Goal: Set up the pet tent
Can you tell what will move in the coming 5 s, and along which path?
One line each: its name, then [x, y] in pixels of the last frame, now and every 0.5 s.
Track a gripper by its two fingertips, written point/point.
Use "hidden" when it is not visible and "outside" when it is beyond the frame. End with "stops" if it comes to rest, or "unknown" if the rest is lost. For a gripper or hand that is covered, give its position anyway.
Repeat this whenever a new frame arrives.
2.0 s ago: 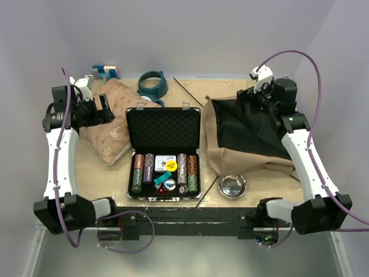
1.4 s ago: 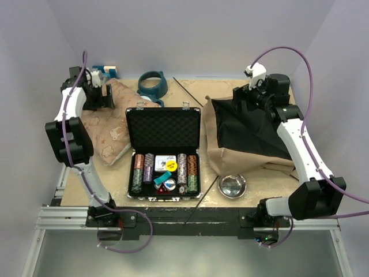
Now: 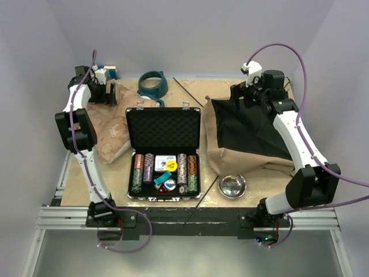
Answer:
tan patterned cushion: [114, 119] [102, 101] [92, 73] [103, 68] stops
open black poker chip case: [164, 153] [164, 153] [164, 153] [164, 153] [164, 153] [164, 153] [162, 152] [147, 148] [108, 131] [92, 127] [90, 127]
robot's left gripper: [100, 102]/[115, 104] [104, 96]/[105, 96] [80, 33]/[90, 35] [96, 49]/[112, 61] [126, 119]/[134, 133] [155, 157]/[156, 176] [154, 159]/[153, 178] [139, 151]/[138, 168] [103, 136]/[105, 152] [83, 126]/[88, 144] [127, 121]/[132, 142]
robot's right gripper: [230, 101]/[248, 93] [230, 102]/[247, 94] [230, 100]/[247, 91] [227, 100]/[244, 91] [216, 122]/[229, 109] [212, 135]/[224, 122] [213, 137]/[225, 124] [212, 138]/[224, 126] [211, 138]/[223, 125] [222, 134]/[234, 117] [232, 158]/[236, 137]

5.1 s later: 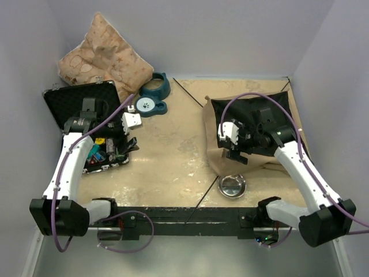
tan and black fabric pet tent: [253, 134] [253, 129] [254, 118] [252, 113] [253, 107] [254, 107] [258, 107] [249, 118] [250, 122] [251, 125] [251, 126]
thin black tent pole: [238, 149] [235, 143] [228, 128] [225, 122] [226, 117] [231, 119] [250, 131] [256, 148] [254, 154] [253, 156] [253, 157]
thin black tent pole: [238, 133] [241, 134] [247, 136] [248, 136] [251, 133] [252, 133] [255, 133] [248, 134] [249, 137] stops
robot's left gripper: [134, 128]/[139, 147] [142, 131]/[149, 147] [134, 104]/[146, 113] [145, 107]/[152, 126] [156, 92]/[159, 108] [167, 97]/[167, 107] [175, 99]/[175, 99] [205, 107]/[205, 108] [210, 123]/[210, 123] stops
robot's right gripper: [231, 159]/[234, 137] [220, 153]/[220, 151] [217, 105]/[217, 105] [214, 93]/[214, 93] [217, 87]/[217, 87] [216, 87]/[216, 87] [215, 89]/[215, 88] [205, 95]/[205, 95] [203, 99]/[204, 99] [206, 105]/[206, 105] [204, 109]/[204, 109]

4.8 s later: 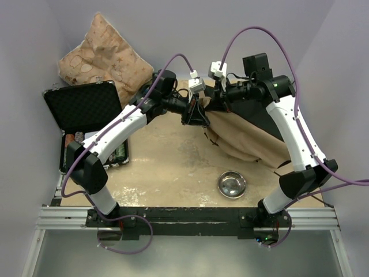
tan and black fabric pet tent: [251, 126] [251, 126] [252, 128] [252, 130] [250, 129] [247, 126] [248, 125] [248, 126] [249, 126] [248, 124] [242, 115]
thin black tent pole: [253, 157] [253, 158] [251, 160] [250, 161] [250, 160] [249, 158] [250, 157] [250, 158] [250, 159] [251, 156] [249, 143]
thin black tent pole: [249, 140] [249, 140] [249, 140] [248, 141] [246, 140] [244, 138] [244, 137] [245, 138] [245, 138] [244, 137] [241, 134]
robot's left gripper: [209, 124]/[209, 125] [209, 124]/[209, 125] [211, 125]/[211, 125] [210, 128]/[210, 128] [204, 126]/[204, 126] [203, 120]/[203, 121] [203, 121]/[203, 122] [204, 123]/[204, 123] [205, 124]/[205, 124] [203, 119]/[203, 119] [198, 104]/[199, 104]
robot's right gripper: [204, 108]/[204, 108] [204, 110]/[205, 110] [204, 112]/[204, 112] [205, 117]/[205, 117] [203, 125]/[204, 115] [205, 126]/[209, 112] [200, 110]/[205, 96] [199, 105]/[200, 102] [198, 107]/[198, 105] [196, 113]/[198, 101] [209, 110]/[219, 87]

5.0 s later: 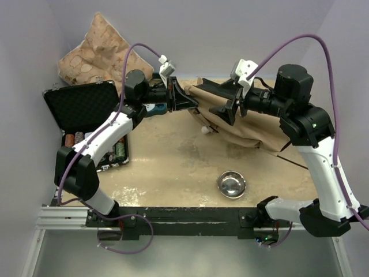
tan and black fabric pet tent: [242, 115] [233, 110] [225, 110] [221, 112] [219, 114] [217, 115] [213, 115] [211, 122] [209, 127] [207, 132] [206, 133]
thin black tent pole: [249, 143] [236, 122] [233, 119] [230, 120] [228, 121] [227, 122] [221, 123] [222, 123] [233, 113] [244, 104] [249, 97]
thin black tent pole: [241, 134] [235, 137] [227, 140] [222, 147] [219, 151] [217, 153] [216, 151] [219, 158] [218, 154] [217, 150] [217, 148]
robot's left gripper: [198, 103]/[198, 104] [183, 91]/[183, 92] [173, 92]/[173, 93] [169, 100]/[169, 100] [167, 106]/[167, 106] [164, 112]/[164, 112] [146, 112]/[148, 116] [123, 117]/[129, 125] [158, 76]/[164, 91] [213, 73]/[217, 87] [234, 77]/[239, 93]
robot's right gripper: [210, 108]/[220, 85] [227, 69]/[249, 47] [286, 33]/[320, 31] [279, 89]/[298, 94] [266, 95]/[280, 101] [267, 101]/[268, 101] [268, 97]/[268, 98] [267, 98]/[268, 99] [267, 94]/[267, 94] [256, 87]/[257, 87] [246, 81]/[247, 81]

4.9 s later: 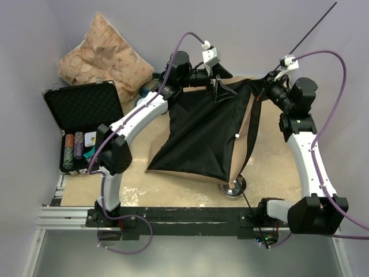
tan and black fabric pet tent: [206, 133] [205, 132] [206, 131] [207, 131] [204, 132] [195, 131] [190, 134] [189, 136] [187, 137] stops
thin black tent pole: [249, 97] [250, 95] [252, 94] [253, 93] [252, 93] [235, 93] [235, 97] [236, 98] [236, 97] [235, 98] [233, 101]
thin black tent pole: [217, 148] [218, 148] [219, 147] [220, 146] [217, 146] [211, 147] [202, 157] [198, 161] [198, 160] [196, 163] [194, 165]
robot's left gripper: [232, 76]/[236, 93] [241, 78]/[249, 96] [243, 79]/[253, 95] [242, 77]/[254, 94] [243, 88]/[243, 88] [228, 87]/[228, 87] [221, 87]/[221, 88] [218, 90]/[218, 90] [217, 92]/[217, 93] [215, 92]/[215, 93] [214, 95]/[214, 96]
robot's right gripper: [247, 81]/[248, 81] [242, 77]/[242, 77] [244, 77]/[245, 77] [246, 76]/[246, 76] [239, 76]/[248, 76] [245, 68]/[265, 57] [296, 41]/[323, 44] [315, 13]/[338, 17] outside [324, 3]/[343, 7] [321, 4]/[324, 4]

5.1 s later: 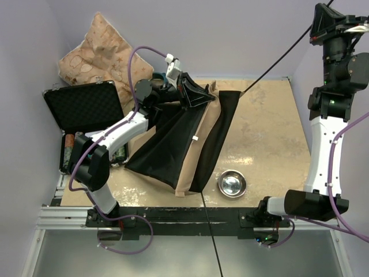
tan and black fabric pet tent: [185, 139] [186, 143] [194, 157] [197, 164] [195, 164] [194, 164] [189, 162] [191, 158] [208, 149] stops
thin black tent pole: [233, 101] [235, 111] [241, 131] [242, 140] [240, 140] [239, 141] [234, 146] [222, 151] [217, 158] stops
thin black tent pole: [193, 165] [191, 173] [203, 185] [208, 190] [206, 190] [205, 190] [196, 185] [201, 180] [230, 167] stops
robot's left gripper: [214, 96]/[214, 96] [212, 97]/[212, 97] [210, 102]/[209, 108] [221, 94]/[225, 114] [228, 113]/[232, 129] [233, 126]/[233, 126] [228, 114]/[228, 114] [226, 103]/[227, 104] [222, 87]/[222, 87] [227, 90]/[227, 90] [226, 90]/[226, 90]
robot's right gripper: [321, 4]/[324, 4] [309, 14]/[311, 13] [281, 34]/[283, 34] [270, 37]/[271, 37] [268, 38]/[269, 37] [267, 38]/[268, 38] [265, 57]/[266, 56] [250, 80]/[250, 79] [246, 96]/[246, 95] [239, 94]/[240, 93] [238, 94]/[239, 93]

